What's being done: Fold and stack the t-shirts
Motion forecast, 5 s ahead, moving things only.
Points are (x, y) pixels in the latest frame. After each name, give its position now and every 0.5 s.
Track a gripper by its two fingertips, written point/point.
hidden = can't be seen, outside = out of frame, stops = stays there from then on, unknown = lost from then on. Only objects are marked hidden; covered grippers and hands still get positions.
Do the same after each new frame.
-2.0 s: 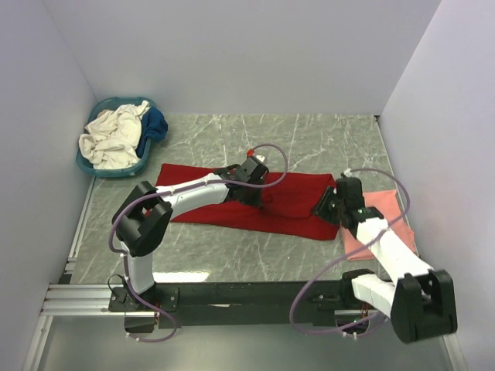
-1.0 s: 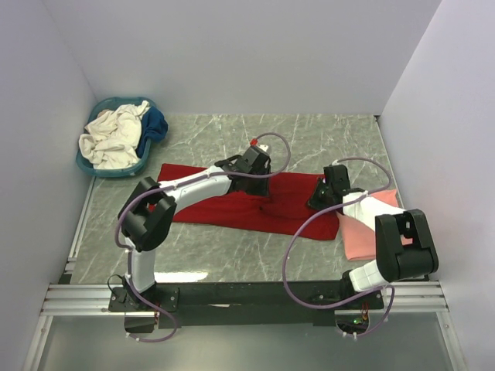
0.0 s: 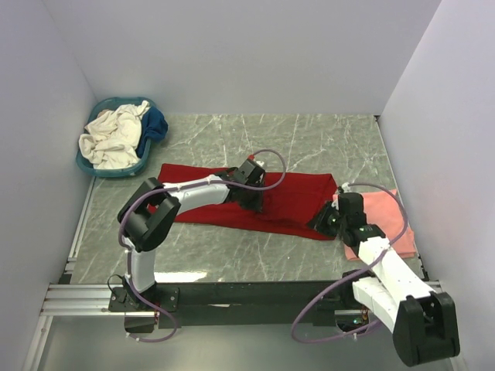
dark red t-shirt: (247, 200) (247, 200) (246, 199) (240, 200) (239, 202) (238, 202) (239, 203) (243, 204) (255, 210) (269, 213) (269, 213)
robot's left gripper: (257, 210)/(262, 210) (243, 196)/(248, 196) (222, 209)/(225, 208) (223, 223)/(226, 222) (250, 224)/(253, 223) (218, 214)/(223, 212) (200, 227)/(206, 226) (210, 235)/(216, 235) (256, 250)/(260, 249) (284, 249)/(288, 248) (271, 246)/(277, 246)
robot's right gripper: (307, 224)/(308, 225) (305, 206)/(310, 209) (299, 207)/(303, 210) (292, 184)/(296, 187) (292, 171)/(297, 172) (293, 173)/(299, 175) (289, 190)/(299, 194) (288, 176)/(299, 178) (283, 158)/(293, 158) (279, 152)/(292, 153) (280, 146)/(294, 149)

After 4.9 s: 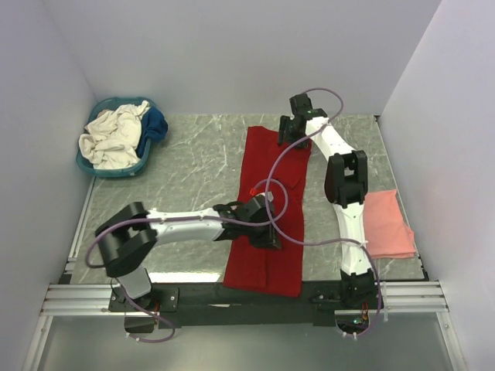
dark red t-shirt: (269, 213) (269, 213) (270, 208) (273, 197) stops
robot's left gripper: (274, 247)/(280, 247) (242, 245)/(249, 244) (230, 231)/(237, 229) (231, 236)/(237, 235) (236, 244)/(239, 243) (233, 245)/(234, 245) (223, 243)/(231, 243) (255, 242)/(261, 243) (262, 253)/(266, 254) (259, 255)/(262, 256) (256, 258)/(260, 259)
robot's right gripper: (279, 146)/(293, 149) (266, 165)/(281, 168) (265, 160)/(278, 161) (273, 145)/(287, 148) (274, 144)/(288, 147) (275, 143)/(288, 146) (275, 143)/(289, 146) (283, 135)/(296, 139) (295, 146)/(305, 149) (299, 146)/(307, 149) (299, 144)/(307, 148)

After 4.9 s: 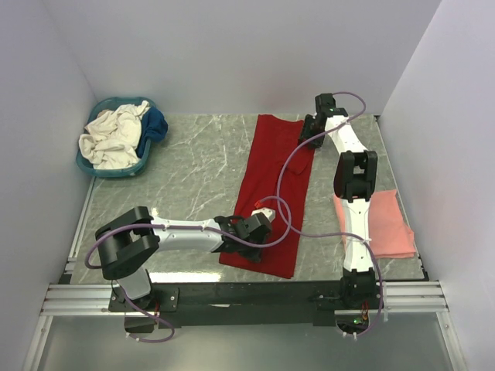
dark red t-shirt: (271, 198) (272, 198) (274, 198) (274, 198) (274, 198) (274, 198) (274, 198) (274, 198) (274, 200) (277, 186) (279, 176)
robot's left gripper: (257, 257)/(260, 258) (259, 258)/(262, 259) (262, 251)/(269, 253) (224, 235)/(230, 234) (220, 256)/(228, 255) (220, 261)/(228, 260) (223, 261)/(230, 259) (227, 261)/(227, 261) (224, 264)/(225, 264) (241, 233)/(242, 233) (256, 199)/(256, 198)
robot's right gripper: (299, 145)/(307, 148) (299, 142)/(308, 147) (305, 128)/(317, 135) (297, 215)/(307, 221) (297, 260)/(305, 266) (293, 271)/(300, 277) (292, 274)/(297, 278) (294, 276)/(294, 276) (289, 283)/(289, 283) (286, 243)/(286, 243) (300, 203)/(300, 203)

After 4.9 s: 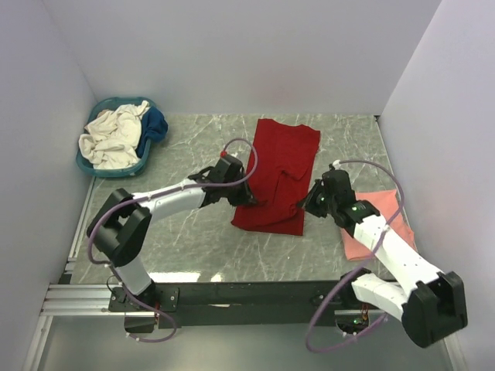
dark red t-shirt: (279, 177) (279, 172) (279, 171) (279, 170) (279, 169) (279, 169) (276, 171) (263, 178) (248, 189) stops
robot's left gripper: (256, 201)/(256, 201) (256, 175)/(256, 174) (258, 165)/(258, 165) (255, 162)/(256, 161) (249, 157)/(256, 153) (259, 159)/(259, 159) (248, 189)/(248, 189) (231, 210)/(231, 210) (224, 220)/(224, 220) (221, 188)/(225, 186) (215, 188)/(223, 186)
robot's right gripper: (299, 204)/(299, 204) (305, 189)/(305, 189) (308, 181)/(308, 181) (309, 178)/(309, 178) (308, 170)/(316, 177) (287, 174)/(295, 179) (282, 170)/(292, 174) (267, 183)/(278, 184) (250, 195)/(261, 194) (257, 176)/(268, 177) (270, 183)/(281, 184)

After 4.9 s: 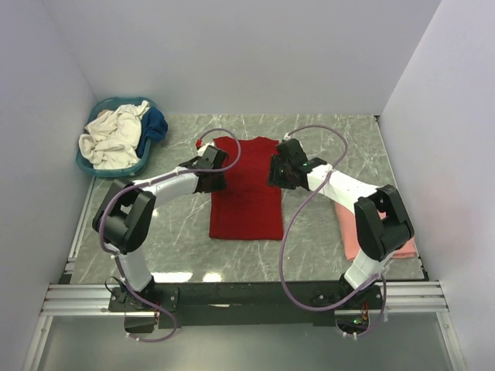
robot's left gripper: (215, 188)/(223, 186) (216, 186)/(221, 185) (216, 186)/(216, 186) (214, 185)/(214, 185) (210, 182)/(213, 181) (209, 179)/(212, 178) (217, 218)/(217, 218) (215, 230)/(215, 230) (212, 226)/(212, 226) (209, 235)/(209, 235) (199, 239)/(206, 235)
robot's right gripper: (268, 183)/(279, 185) (272, 182)/(283, 184) (273, 184)/(283, 186) (272, 188)/(281, 190) (273, 187)/(281, 189) (276, 186)/(285, 189) (268, 222)/(274, 223) (272, 233)/(278, 234) (275, 235)/(281, 236) (276, 237)/(282, 238) (272, 239)/(278, 241)

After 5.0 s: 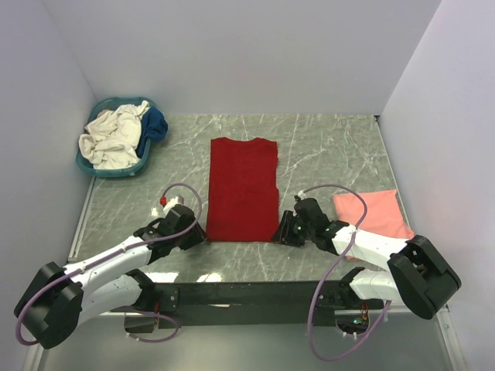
dark red t-shirt: (244, 191) (244, 191) (243, 192) (245, 198) (245, 194) (245, 185) (247, 178) (244, 171) (241, 164) (236, 159) (235, 158)
robot's left gripper: (199, 239)/(207, 235) (206, 236)/(212, 233) (209, 236)/(209, 236) (210, 241)/(210, 241) (209, 230)/(209, 230) (209, 193)/(209, 193) (213, 162)/(213, 162) (212, 154)/(212, 154) (207, 146)/(207, 146) (192, 141)/(199, 134) (214, 138)/(217, 136)
robot's right gripper: (271, 239)/(277, 241) (271, 239)/(276, 240) (276, 238)/(276, 238) (283, 241)/(283, 241) (282, 224)/(282, 224) (284, 191)/(284, 191) (283, 159)/(283, 159) (280, 153)/(280, 153) (272, 139)/(272, 139) (271, 130)/(280, 134) (259, 137)/(269, 140)

